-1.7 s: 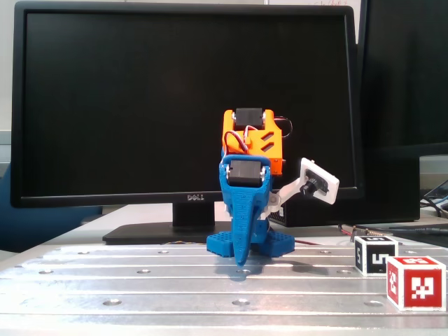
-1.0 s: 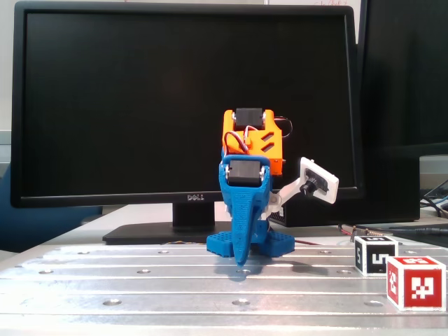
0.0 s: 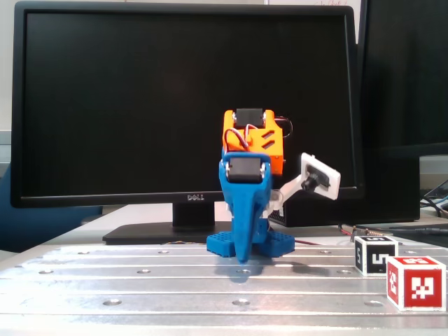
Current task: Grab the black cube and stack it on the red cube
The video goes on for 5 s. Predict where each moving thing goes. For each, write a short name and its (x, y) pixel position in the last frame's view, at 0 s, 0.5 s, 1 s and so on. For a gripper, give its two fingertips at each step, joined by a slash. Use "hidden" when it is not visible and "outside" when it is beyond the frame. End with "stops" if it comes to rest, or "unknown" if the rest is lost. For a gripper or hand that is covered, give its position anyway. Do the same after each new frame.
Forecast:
blue gripper: (242, 262)/(244, 259) (251, 242)/(253, 239) (260, 221)/(263, 219) (271, 205)/(274, 204) (287, 207)/(293, 207) (304, 208)/(312, 209) (342, 211)/(350, 212) (369, 219)/(377, 221) (373, 224)/(381, 225) (371, 226)/(384, 227) (365, 228)/(388, 228)

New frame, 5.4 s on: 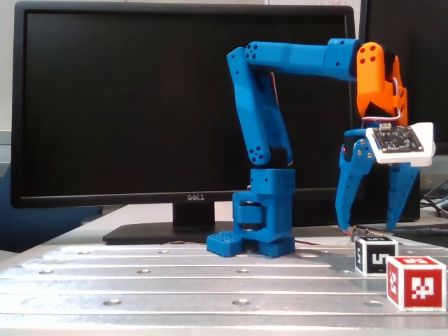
black cube with white markers: (377, 255) (377, 255) (377, 255) (376, 255) (375, 255) (379, 255) (382, 254) (379, 251) (375, 248) (383, 225) (387, 211)
blue gripper: (344, 230)/(390, 229) (343, 233)/(402, 231) (341, 241)/(401, 240) (341, 250)/(401, 250) (342, 255)/(402, 255) (351, 257)/(403, 255) (360, 257)/(403, 253) (357, 253)/(399, 249) (354, 249)/(395, 244) (359, 228)/(403, 223) (361, 214)/(408, 210)

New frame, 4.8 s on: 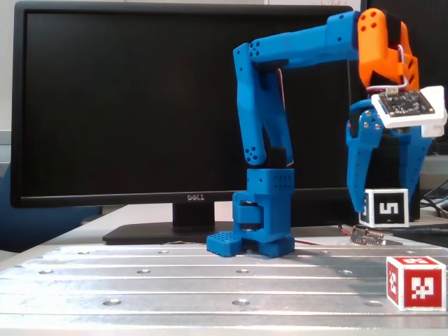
black cube with white markers: (384, 208) (391, 216) (402, 223) (413, 230) (414, 233) (416, 237) stops
blue gripper: (359, 211)/(405, 207) (363, 219)/(413, 216) (373, 226)/(425, 224) (383, 233)/(438, 232) (384, 237)/(439, 235) (386, 241)/(441, 239) (385, 242)/(441, 240) (384, 241)/(439, 239) (386, 242)/(440, 239) (387, 242)/(442, 240) (369, 237)/(442, 240)

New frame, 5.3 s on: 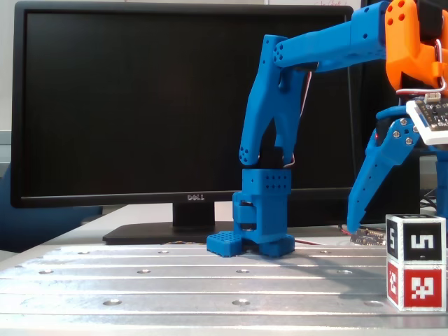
blue gripper: (351, 232)/(442, 240) (351, 224)/(444, 232) (348, 188)/(438, 194) (309, 180)/(371, 181) (258, 178)/(286, 176) (206, 170)/(214, 173) (227, 186)/(233, 187) (248, 222)/(251, 220) (243, 229)/(246, 227) (239, 240)/(243, 238) (239, 258)/(242, 255)

